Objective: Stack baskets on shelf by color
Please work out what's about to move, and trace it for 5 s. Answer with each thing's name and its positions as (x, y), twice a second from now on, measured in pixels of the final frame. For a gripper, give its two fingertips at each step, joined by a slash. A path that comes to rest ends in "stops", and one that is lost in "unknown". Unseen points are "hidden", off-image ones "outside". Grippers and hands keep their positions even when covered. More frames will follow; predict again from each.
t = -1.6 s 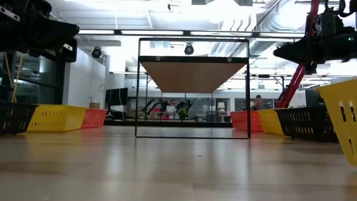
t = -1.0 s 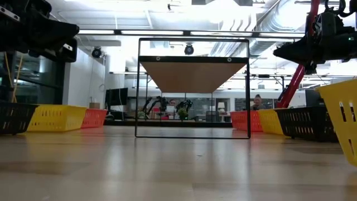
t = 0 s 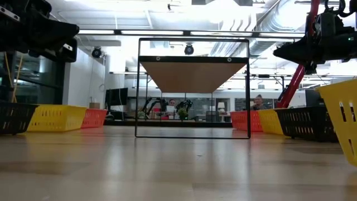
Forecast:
red plastic basket: (251, 121) (251, 121) (251, 121) (251, 121) (251, 121) (252, 118) (253, 113) (255, 108) (245, 74) (219, 54) (194, 34)
robot's right gripper: (274, 53)/(274, 53) (274, 53)/(274, 53) (279, 21)/(279, 21) (257, 50)/(262, 56) (264, 91)/(276, 92) (264, 111)/(277, 111) (269, 115)/(273, 114) (265, 94)/(266, 94) (257, 61)/(257, 61) (227, 21)/(227, 21) (201, 21)/(201, 21)

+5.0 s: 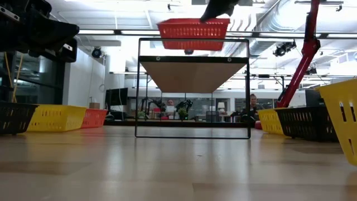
red plastic basket: (194, 34) (193, 38) (193, 42) (193, 45) (193, 45) (193, 45) (193, 45) (197, 42) stops
robot's right gripper: (201, 21)/(201, 21) (195, 42)/(195, 42) (197, 46)/(197, 46) (193, 44)/(195, 47) (184, 44)/(186, 44) (178, 57)/(178, 57) (176, 57)/(176, 57) (172, 53)/(172, 53) (187, 39)/(187, 39) (239, 29)/(239, 29) (256, 20)/(256, 20)

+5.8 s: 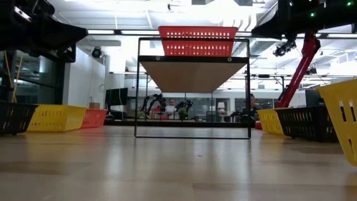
red plastic basket: (85, 118) (85, 118) (85, 118) (85, 118) (85, 118) (86, 118) (95, 96) (131, 60) (174, 22) (196, 13) (194, 22)
robot's left gripper: (88, 34)/(88, 34) (97, 48)/(96, 46) (97, 59)/(105, 54) (92, 93)/(104, 93) (94, 112)/(106, 114) (92, 114)/(95, 115) (106, 95)/(107, 95) (138, 28)/(138, 28) outside (201, 5)/(201, 5) (195, 16)/(195, 16)
robot's right gripper: (253, 31)/(253, 31) (251, 39)/(251, 39) (251, 35)/(251, 35) (251, 45)/(251, 45) (253, 50)/(253, 50) (253, 50)/(253, 50) (253, 50)/(253, 50) (253, 50)/(253, 50) (253, 51)/(253, 51) (255, 57)/(255, 57) (255, 59)/(255, 59)

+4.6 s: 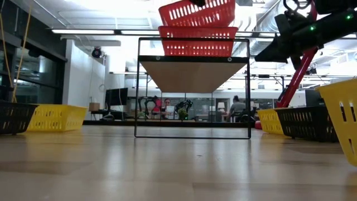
red plastic basket: (198, 15) (193, 23) (194, 34) (195, 38) stops
robot's left gripper: (202, 6)/(202, 6) (195, 18)/(195, 18) (196, 18)/(197, 18) (187, 6)/(188, 5) outside outside (115, 8)/outside (117, 26)/(113, 15) (119, 31)/(116, 20) stops
robot's right gripper: (255, 58)/(255, 58) (255, 59)/(255, 59) (256, 59)/(256, 59) (254, 57)/(254, 57) (254, 10)/(253, 12) outside/(263, 2) (336, 10)/(323, 35) outside outside outside outside

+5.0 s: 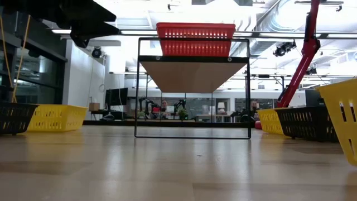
red plastic basket: hidden hidden hidden hidden (201, 4) (204, 6) (201, 14) (198, 32) (197, 37) stops
robot's left gripper: (119, 31)/(116, 21) (120, 27)/(117, 16) (118, 14)/outside outside outside outside outside outside outside (102, 3)/outside (109, 13)/(107, 3)
robot's right gripper: outside outside outside outside (203, 8)/(203, 8) (206, 10)/(206, 10) (204, 19)/(204, 19) (203, 18)/(202, 22) outside/(206, 3) outside outside

